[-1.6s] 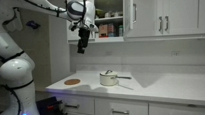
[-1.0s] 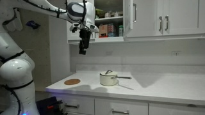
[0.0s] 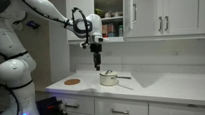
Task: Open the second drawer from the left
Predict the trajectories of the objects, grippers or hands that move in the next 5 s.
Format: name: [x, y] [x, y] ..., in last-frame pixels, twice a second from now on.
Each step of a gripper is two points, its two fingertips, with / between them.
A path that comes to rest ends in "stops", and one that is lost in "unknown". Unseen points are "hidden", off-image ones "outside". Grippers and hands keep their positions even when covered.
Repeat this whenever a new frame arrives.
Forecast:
gripper: [99, 70]/[97, 67] [104, 82]/[101, 77] [109, 94]/[105, 89] [112, 100]/[109, 94] [118, 102]/[114, 96] [121, 108]/[116, 100] [123, 113]/[118, 104] [123, 113]/[117, 104] [122, 111]/[116, 103] [121, 112]/[116, 103] outside/[115, 106]

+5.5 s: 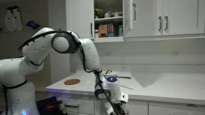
gripper: outside/[117, 110] outside/[120, 111] outside/[121, 111] [124, 114]/[122, 112] [124, 114]/[122, 112] [124, 114]/[122, 112] outside/[122, 112] outside/[122, 114] outside outside outside

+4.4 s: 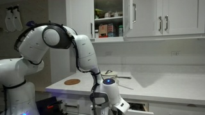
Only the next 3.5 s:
gripper: outside outside outside outside outside outside/[138, 106] [113, 72]/[105, 70] [111, 74]/[104, 71]

